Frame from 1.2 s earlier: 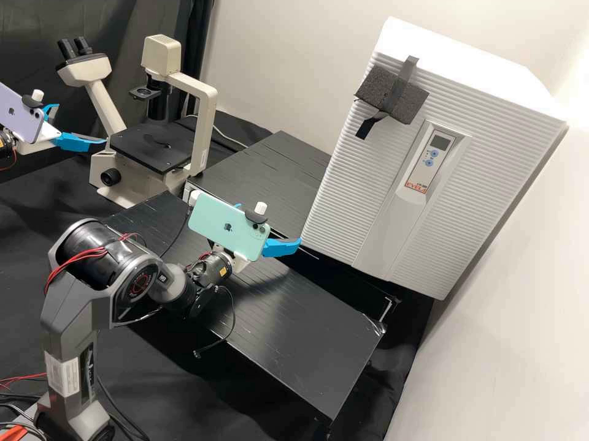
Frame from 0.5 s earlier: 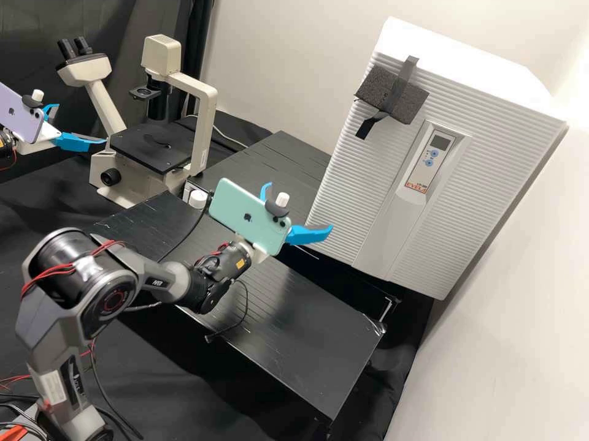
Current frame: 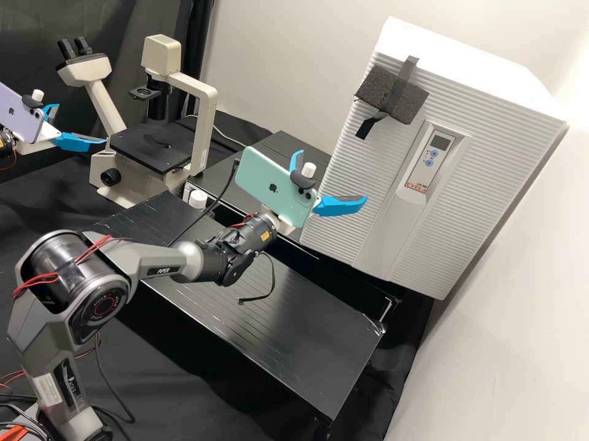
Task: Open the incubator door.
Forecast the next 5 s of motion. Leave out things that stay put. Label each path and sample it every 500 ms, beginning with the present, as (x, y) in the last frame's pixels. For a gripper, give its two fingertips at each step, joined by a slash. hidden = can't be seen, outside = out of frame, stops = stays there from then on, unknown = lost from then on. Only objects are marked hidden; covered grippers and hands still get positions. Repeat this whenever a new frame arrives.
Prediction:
robot's right gripper: (361, 200)/(299, 155) (377, 192)/(317, 143) (378, 184)/(320, 137) (371, 177)/(335, 146) (371, 180)/(335, 149) (371, 181)/(336, 149) (370, 182)/(334, 151) (368, 182)/(332, 152) (369, 185)/(332, 156) (370, 192)/(332, 162) (363, 207)/(325, 172)

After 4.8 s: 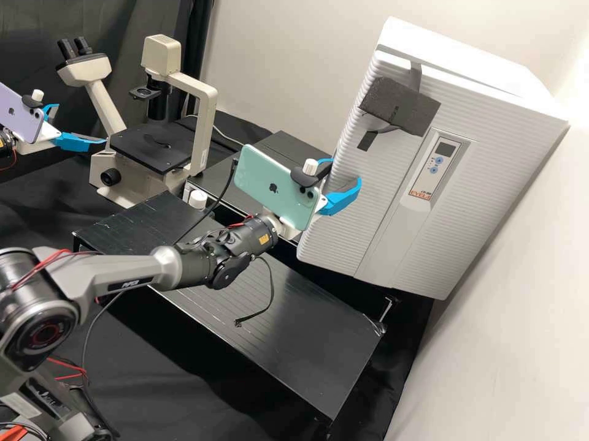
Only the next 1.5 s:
white ribbed incubator door: (422, 181) (424, 190) (429, 198) (440, 213)
robot's right gripper: (368, 199)/(328, 167) (369, 236)/(311, 170) (378, 256)/(326, 187) (366, 281)/(330, 194)

